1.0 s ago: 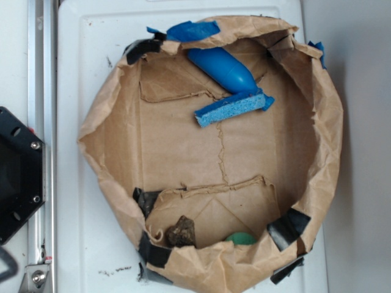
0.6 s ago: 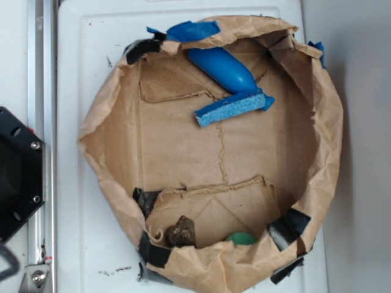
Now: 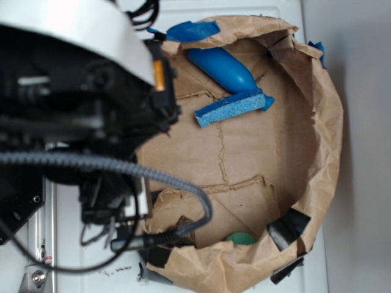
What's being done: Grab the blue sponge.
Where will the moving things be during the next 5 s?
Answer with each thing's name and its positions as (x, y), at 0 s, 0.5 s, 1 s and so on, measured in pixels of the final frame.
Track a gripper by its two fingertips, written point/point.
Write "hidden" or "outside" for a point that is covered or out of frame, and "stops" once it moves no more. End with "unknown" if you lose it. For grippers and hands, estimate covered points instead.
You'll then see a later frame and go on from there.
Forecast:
robot's right gripper: (133, 110)/(140, 201) (136, 113)/(144, 204) (200, 124)/(224, 198) (194, 127)/(215, 189) (190, 119)/(211, 179) (191, 119)/(212, 179) (208, 110)/(228, 167) (221, 98)/(241, 151) (231, 100)/(249, 150) (241, 110)/(254, 147) (242, 114)/(251, 142)

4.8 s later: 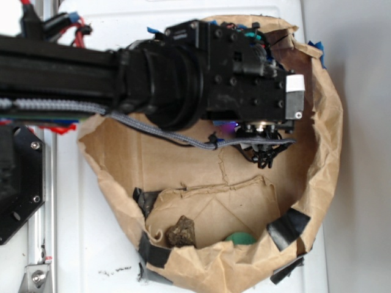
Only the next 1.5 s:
blue sponge: (235, 111) (233, 111) (227, 109) (213, 104)
robot's right gripper: (242, 114)/(252, 142) (239, 114)/(249, 141) (226, 111)/(238, 143) (206, 104)/(220, 142)

